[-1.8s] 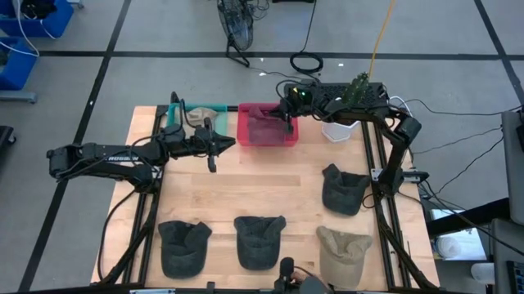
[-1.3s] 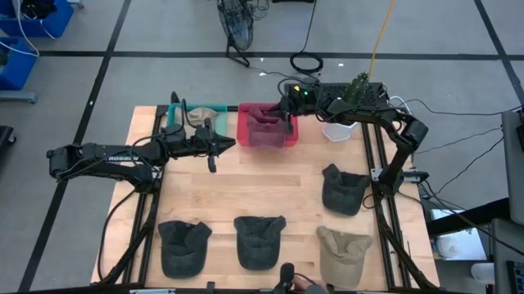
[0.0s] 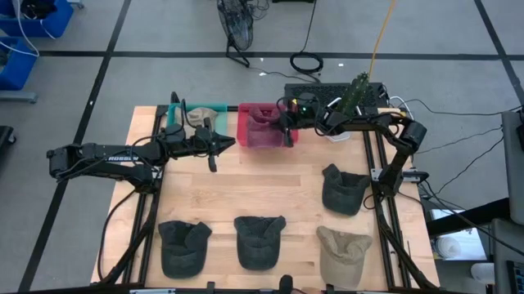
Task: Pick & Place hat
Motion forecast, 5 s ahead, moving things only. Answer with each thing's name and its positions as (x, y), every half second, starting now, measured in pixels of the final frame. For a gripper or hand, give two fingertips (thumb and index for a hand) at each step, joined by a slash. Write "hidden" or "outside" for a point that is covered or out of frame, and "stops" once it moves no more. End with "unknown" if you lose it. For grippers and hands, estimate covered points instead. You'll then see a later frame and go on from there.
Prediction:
robot's right gripper: (267, 124)/(267, 124) (270, 118)/(270, 118) (265, 113)/(265, 113) (269, 112)/(269, 112) (272, 114)/(272, 113) (267, 118)/(268, 114) (269, 119)/(271, 110) (270, 123)/(272, 115) (269, 119)/(270, 119) stops

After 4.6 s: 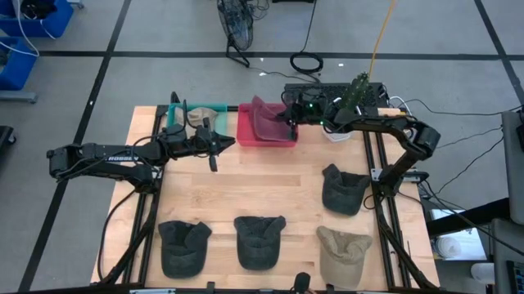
human hand: outside (296, 287)/(300, 276) (296, 288)/(300, 278) (293, 289)/(298, 280) (288, 288)/(294, 279) (283, 288)/(290, 278) (284, 289)/(291, 279) (286, 290)/(294, 282) (288, 292)/(296, 284) (287, 292)/(293, 287) outside
robot's right gripper: (275, 116)/(276, 116) (273, 117)/(273, 117) (270, 116)/(271, 113) (264, 123)/(265, 115) (264, 122)/(266, 117) (260, 119)/(262, 115) (260, 114)/(262, 109) (267, 128)/(269, 124) (266, 127)/(268, 124) (263, 126)/(265, 122) (272, 130)/(273, 125)

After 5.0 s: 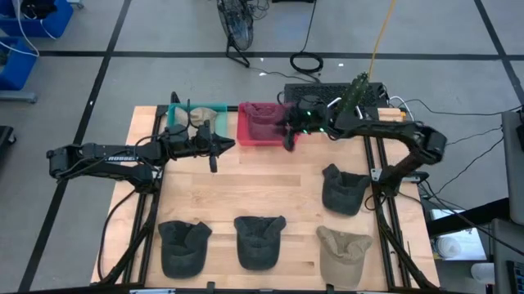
beige cap: (343, 256) (343, 256) (343, 256) (343, 256) (343, 256) (343, 256) (341, 256) (334, 253) (327, 251) (307, 234) (269, 181)
robot's left gripper: (236, 142)/(236, 144) (238, 162)/(238, 164) (242, 187)/(242, 189) (256, 225)/(255, 228) (260, 222)/(258, 232) (262, 208)/(260, 223) (263, 195)/(262, 211) (262, 191)/(262, 206) (260, 193)/(260, 207) (261, 191)/(260, 206) (244, 177)/(244, 193)
robot's right gripper: (272, 130)/(273, 125) (303, 176)/(303, 171) (312, 193)/(312, 188) (308, 197)/(307, 191) (318, 222)/(317, 216) (335, 245)/(334, 239) (343, 255)/(344, 245) (345, 260)/(345, 250) (343, 257)/(343, 257) (316, 231)/(316, 231) (278, 181)/(278, 181)

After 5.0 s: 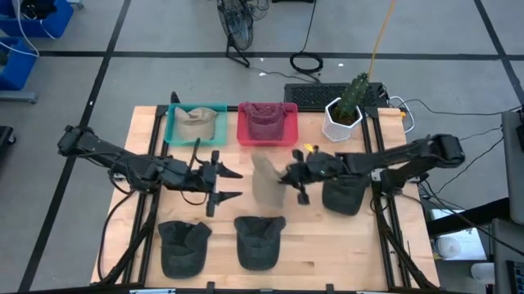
beige cap: (269, 181) (260, 186) (262, 185) (265, 184) (267, 183) (267, 183) (267, 181) (267, 182) (269, 178) (254, 176) (235, 155)
robot's left gripper: (244, 177)/(244, 193) (243, 175)/(243, 190) (243, 172)/(244, 187) (254, 168)/(256, 181) (265, 175)/(264, 187) (263, 174)/(262, 186) (264, 174)/(265, 184) (262, 181)/(262, 182) (265, 178)/(265, 178) (248, 175)/(248, 175) (237, 167)/(237, 167)
robot's right gripper: (278, 181)/(278, 181) (261, 183)/(261, 183) (262, 179)/(261, 170) (281, 169)/(282, 162) (298, 172)/(299, 166) (298, 178)/(298, 172) (298, 178)/(298, 172) (298, 178)/(298, 172) (298, 178)/(298, 172) (298, 178)/(298, 172) (299, 186)/(298, 180)

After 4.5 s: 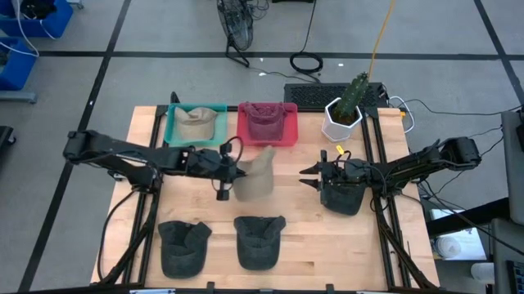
beige cap: (254, 176) (235, 155) (217, 134) (203, 119) (206, 125) (207, 126) (205, 123) (203, 124) stops
robot's left gripper: (248, 175)/(248, 175) (237, 167)/(237, 167) (212, 137)/(212, 137) (201, 124)/(201, 124) (203, 124)/(203, 124) (205, 121)/(205, 121) (201, 118)/(201, 120) (200, 117)/(202, 121) (216, 121)/(218, 124) (213, 123)/(216, 126) (202, 125)/(206, 128)

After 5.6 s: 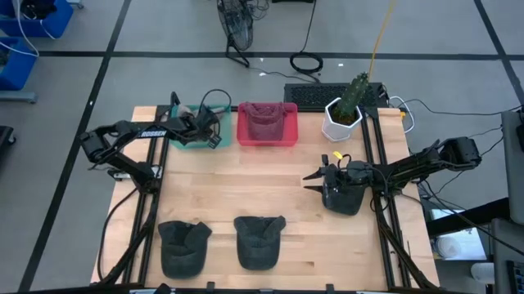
robot's left gripper: (202, 131)/(205, 134) (204, 125)/(207, 128) (210, 158)/(212, 161) (196, 154)/(198, 158) (183, 144)/(186, 147) (180, 143)/(184, 146) (186, 151)/(190, 153) (195, 142)/(198, 145) (191, 138)/(195, 140) (197, 141)/(201, 144) (214, 126)/(217, 129)

